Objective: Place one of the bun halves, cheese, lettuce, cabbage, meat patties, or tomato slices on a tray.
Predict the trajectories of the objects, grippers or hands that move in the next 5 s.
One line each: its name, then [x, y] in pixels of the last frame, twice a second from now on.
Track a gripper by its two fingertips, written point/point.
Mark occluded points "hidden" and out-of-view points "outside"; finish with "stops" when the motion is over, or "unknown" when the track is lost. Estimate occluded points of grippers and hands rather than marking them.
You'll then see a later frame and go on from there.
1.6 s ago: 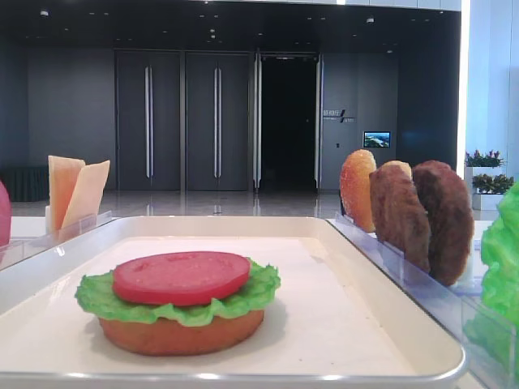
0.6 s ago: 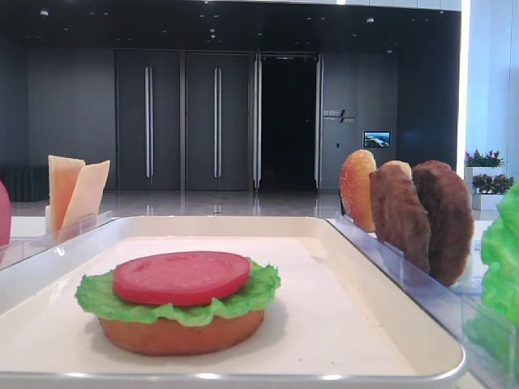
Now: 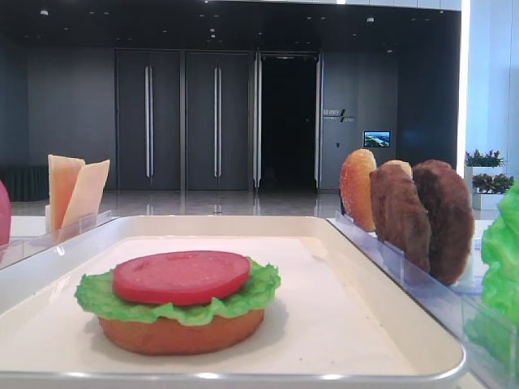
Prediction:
brown meat patty: [401, 221] [401, 221] [401, 221] [401, 221] [401, 221] [401, 221] [401, 221] [401, 221] [407, 221] [413, 221] [394, 166]
robot's right gripper: outside outside outside [422, 57]/[492, 75] [346, 83]/[413, 98] [351, 123]/[417, 133] [341, 161]/[407, 171] [340, 188]/[406, 196] [373, 198]/[410, 199] [393, 199]/[413, 200] [373, 140]/[392, 141]

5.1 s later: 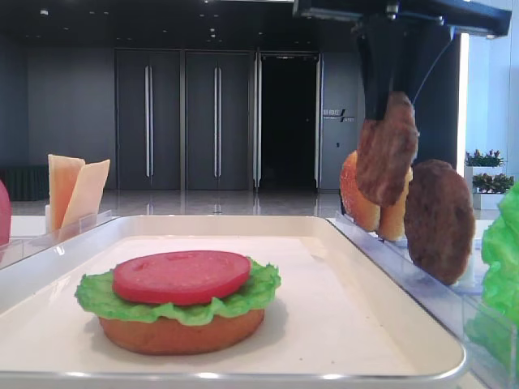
brown meat patty: [387, 148] [314, 104] [241, 59] [198, 92] [188, 132] [180, 188] [177, 207] [169, 220] [174, 220] [180, 224] [187, 237]
robot's right gripper: [371, 107]/[389, 110] outside/[345, 1] outside/[227, 1] [178, 34]/[198, 56] [157, 81]/[176, 102] [163, 128]/[179, 147] [158, 148]/[174, 167] [159, 165]/[175, 184] [164, 168]/[179, 187] [165, 170]/[181, 188] [154, 145]/[206, 204]

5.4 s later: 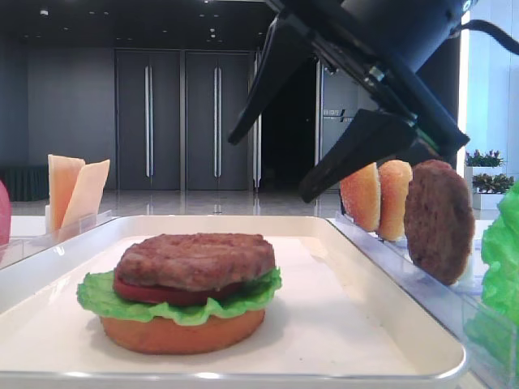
robot's right gripper: [207, 135]/[268, 186] [235, 58]/[295, 106] outside/[417, 27] [445, 15]/[512, 36] outside outside stops

